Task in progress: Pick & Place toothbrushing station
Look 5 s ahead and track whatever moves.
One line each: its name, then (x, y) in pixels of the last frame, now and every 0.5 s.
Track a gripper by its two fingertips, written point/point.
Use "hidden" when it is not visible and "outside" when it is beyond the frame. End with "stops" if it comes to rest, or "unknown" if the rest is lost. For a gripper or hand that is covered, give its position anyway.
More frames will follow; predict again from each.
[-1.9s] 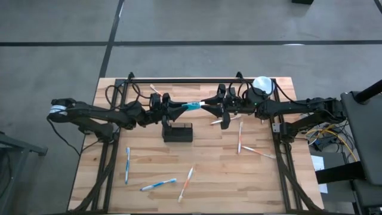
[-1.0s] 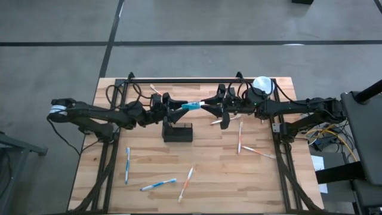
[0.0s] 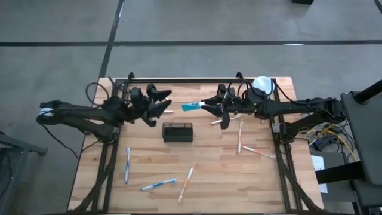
teal toothpaste tube: (193, 106) (193, 107) (193, 109) (193, 109) (192, 108) (185, 115) (182, 121) (181, 123) (182, 125) stops
robot's left gripper: (167, 88)/(167, 97) (156, 90)/(157, 99) (148, 92)/(149, 101) (149, 93)/(149, 101) (147, 92)/(148, 101) (144, 91)/(145, 100) (145, 93)/(145, 102) stops
robot's right gripper: (201, 106)/(201, 102) (201, 106)/(201, 102) (201, 107)/(201, 104) (200, 109)/(200, 106) (202, 107)/(202, 103) (190, 115)/(190, 112) (184, 120)/(184, 116) (184, 121)/(184, 118) (184, 123)/(185, 120) (185, 125)/(185, 122) (185, 126)/(186, 123)

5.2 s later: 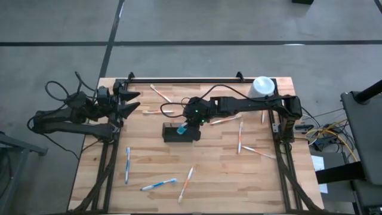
teal toothpaste tube: (182, 128) (178, 128) (174, 125) (172, 125) (173, 124) (178, 127) (178, 126) (172, 122) (170, 120) stops
robot's left gripper: (145, 95)/(146, 103) (145, 95)/(146, 103) (145, 95)/(146, 103) (145, 95)/(146, 103) (146, 95)/(147, 104) (147, 96)/(148, 105) (149, 98)/(150, 106) (155, 108)/(157, 115) (163, 115)/(165, 122) (167, 117)/(169, 124) (168, 120)/(168, 123)
robot's right gripper: (184, 127)/(185, 124) (182, 127)/(183, 124) (177, 125)/(178, 122) (175, 125)/(176, 122) (178, 123)/(178, 120) (182, 125)/(182, 122) (182, 126)/(182, 123) (178, 122)/(178, 119) (175, 120)/(175, 116) stops

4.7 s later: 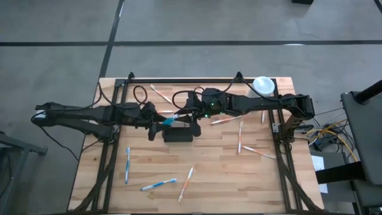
teal toothpaste tube: (170, 119) (170, 119) (171, 119) (170, 117) (169, 114) (163, 111) (163, 111) (163, 111) (165, 112) stops
robot's left gripper: (168, 118)/(169, 124) (168, 120)/(168, 123) (168, 120)/(169, 123) (168, 119)/(169, 123) (170, 113)/(170, 116) (163, 111)/(163, 114) (165, 111)/(165, 114) (167, 112)/(167, 115) (169, 112)/(169, 116) stops
robot's right gripper: (175, 119)/(175, 116) (175, 120)/(175, 116) (175, 121)/(175, 114) (175, 122)/(175, 113) (173, 115)/(173, 106) (172, 112)/(173, 103) (171, 109)/(171, 100) (167, 109)/(168, 100) (167, 109)/(168, 100) (164, 111)/(165, 102) (164, 109)/(165, 104)

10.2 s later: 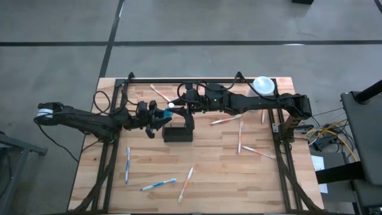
teal toothpaste tube: (168, 112) (169, 112) (169, 112) (169, 113) (171, 116) (173, 118) (171, 114) (170, 109) (184, 111) (192, 123) (188, 122)
robot's left gripper: (171, 111)/(171, 116) (171, 111)/(172, 118) (172, 113)/(173, 120) (167, 112)/(168, 120) (159, 112)/(159, 119) (159, 114)/(160, 121) (159, 114)/(160, 121) (159, 114)/(160, 121) (160, 115)/(161, 122) stops
robot's right gripper: (168, 109)/(168, 104) (168, 109)/(168, 104) (168, 109)/(168, 104) (169, 110)/(169, 106) (169, 112)/(169, 108) (171, 118)/(171, 114) (170, 110)/(170, 106) (173, 106)/(173, 102) (188, 106)/(188, 103) (191, 119)/(192, 116) (188, 117)/(188, 113)

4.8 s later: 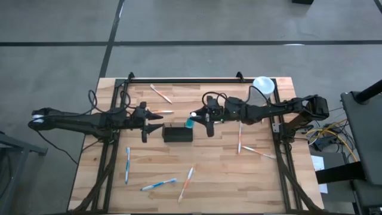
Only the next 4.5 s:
teal toothpaste tube: (190, 121) (184, 122) (179, 127) (180, 127) (180, 128) stops
robot's right gripper: (190, 118)/(190, 114) (184, 119)/(184, 116) (177, 123)/(178, 120) (178, 124)/(178, 121) (178, 127)/(178, 124) stops

